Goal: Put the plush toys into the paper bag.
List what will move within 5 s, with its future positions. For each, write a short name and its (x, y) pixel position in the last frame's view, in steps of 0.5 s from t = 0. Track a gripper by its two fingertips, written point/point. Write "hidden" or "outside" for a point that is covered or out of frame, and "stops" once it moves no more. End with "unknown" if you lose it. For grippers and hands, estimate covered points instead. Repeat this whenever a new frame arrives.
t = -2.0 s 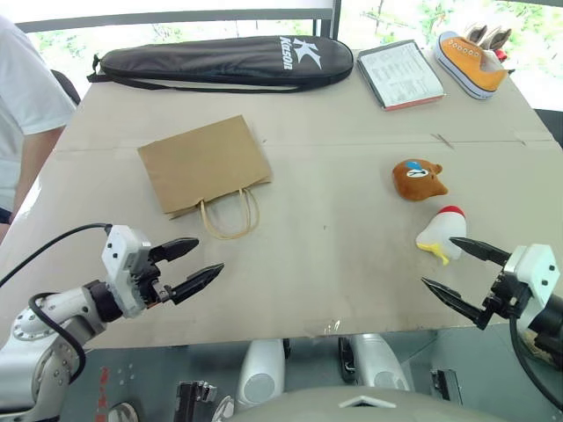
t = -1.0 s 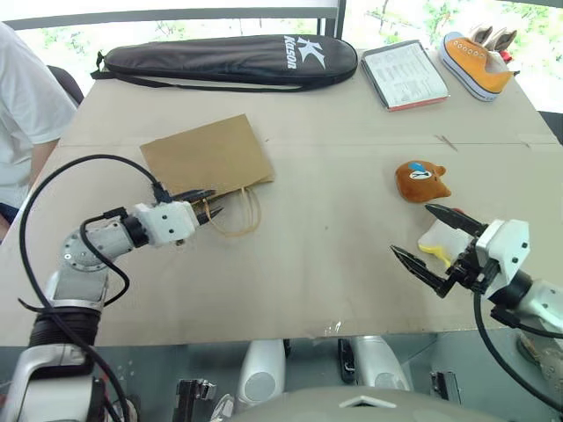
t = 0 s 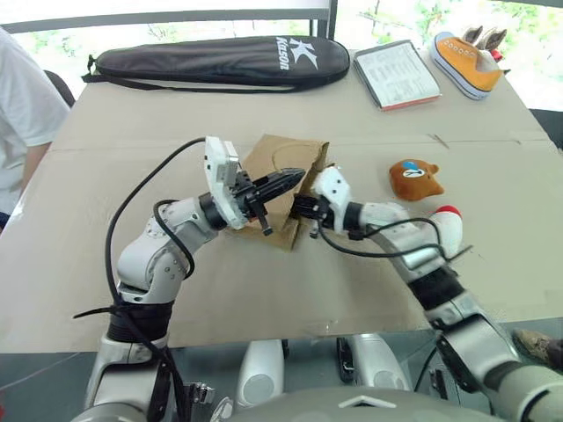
brown paper bag: (276, 191) (266, 186) (259, 180) (265, 181) (270, 182) (276, 190) (266, 204) (265, 196) (277, 188) (288, 199) (277, 220)
white chicken plush toy: (442, 234) (439, 234) (439, 234) (443, 233) (421, 223) (328, 178) hidden hidden hidden hidden hidden
brown bear plush toy: (418, 180) (418, 180) (418, 180) (418, 180) (418, 180) (418, 180) (417, 180) (414, 179) (413, 165) (368, 150) (313, 193)
left gripper: (303, 170)/(305, 173) (256, 126)/(259, 128) (271, 149)/(274, 152) (283, 145)/(286, 148) (290, 141)/(293, 144) (297, 143)/(299, 146) (296, 154)/(298, 159) (284, 140)/(287, 144) (291, 122)/(293, 125) (308, 127)/(311, 131) (313, 139)/(316, 143)
right gripper: (278, 201)/(277, 207) (271, 209)/(273, 216) (320, 169)/(314, 180) (398, 207)/(392, 215) (423, 218)/(415, 227) (320, 175)/(316, 185) (294, 175)/(291, 185) (389, 165)/(376, 177) (412, 155)/(407, 163) (364, 134)/(363, 155) (297, 174)/(306, 213)

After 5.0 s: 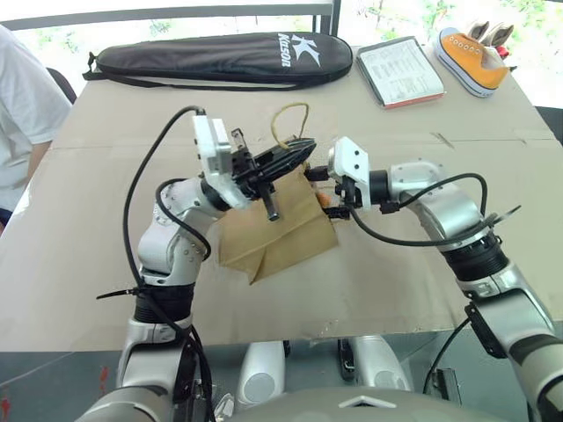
brown bear plush toy: (313, 193) (309, 198) (306, 200) (305, 203) (304, 208) (306, 204) (307, 200) stops
left gripper: (313, 139)/(316, 143) (293, 158)/(296, 163) (286, 168)/(288, 172) (283, 169)/(286, 174) (285, 164)/(288, 168) (287, 158)/(289, 162) (288, 159)/(290, 163) (287, 165)/(289, 169) (286, 168)/(289, 173) stops
right gripper: (297, 174)/(306, 213) (346, 174)/(337, 197) (345, 194)/(341, 202) (347, 205)/(344, 208) (347, 218)/(344, 221) (350, 227)/(347, 229) (344, 217)/(342, 220) (341, 210)/(338, 213) (341, 209)/(339, 211) (344, 208)/(342, 210) (347, 207)/(345, 209)

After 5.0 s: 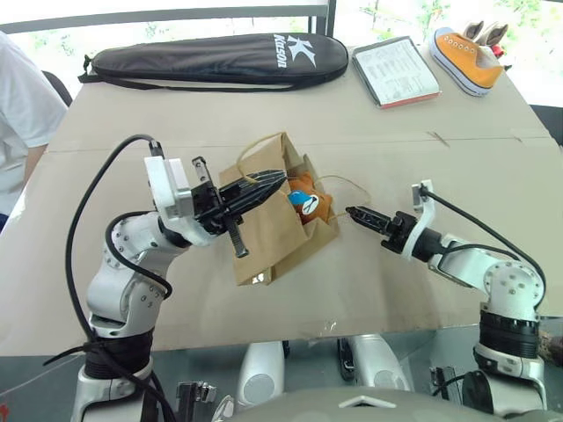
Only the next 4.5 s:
brown paper bag: (280, 214) (281, 213) (312, 151) (289, 164) (279, 167) (275, 167) (257, 169) (267, 161) (296, 171) (318, 179)
brown bear plush toy: (307, 200) (308, 199) (317, 137) (295, 148) (280, 151) (277, 152) (255, 156) (264, 145) (301, 158) (330, 168)
left gripper: (285, 171)/(287, 176) (282, 166)/(285, 171) (274, 101)/(278, 105) (279, 113)/(289, 122) (254, 135)/(269, 154) (227, 188)/(251, 214) (234, 186)/(270, 204) (245, 175)/(262, 178) (255, 162)/(275, 183) (263, 148)/(281, 190)
right gripper: (347, 207)/(345, 209) (344, 190)/(342, 192) (354, 80)/(350, 84) (346, 105)/(339, 114) (352, 148)/(340, 161) (322, 169)/(317, 178) (274, 191)/(271, 196) (281, 193)/(279, 200) (355, 200)/(337, 227) (415, 203)/(384, 247)

